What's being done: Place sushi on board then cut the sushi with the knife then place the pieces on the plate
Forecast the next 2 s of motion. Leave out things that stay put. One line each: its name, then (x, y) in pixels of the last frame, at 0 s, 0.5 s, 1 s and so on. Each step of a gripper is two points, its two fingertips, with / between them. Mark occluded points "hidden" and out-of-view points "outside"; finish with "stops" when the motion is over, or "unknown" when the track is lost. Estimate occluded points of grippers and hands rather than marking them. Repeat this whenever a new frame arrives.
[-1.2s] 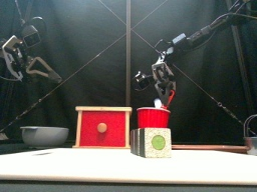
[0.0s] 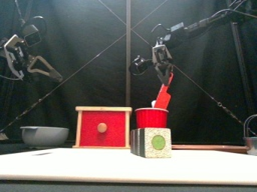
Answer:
red plastic knife: (163, 99) (162, 76) (161, 53) (160, 59) (155, 71)
left gripper: (62, 79)/(60, 81) (66, 68)/(65, 70) (71, 56)/(69, 59) (77, 53)/(78, 60) (88, 58)/(92, 71)
right gripper: (165, 85)/(167, 85) (171, 62)/(174, 62) (177, 40)/(180, 39) (182, 47)/(185, 47) (182, 60)/(186, 59)

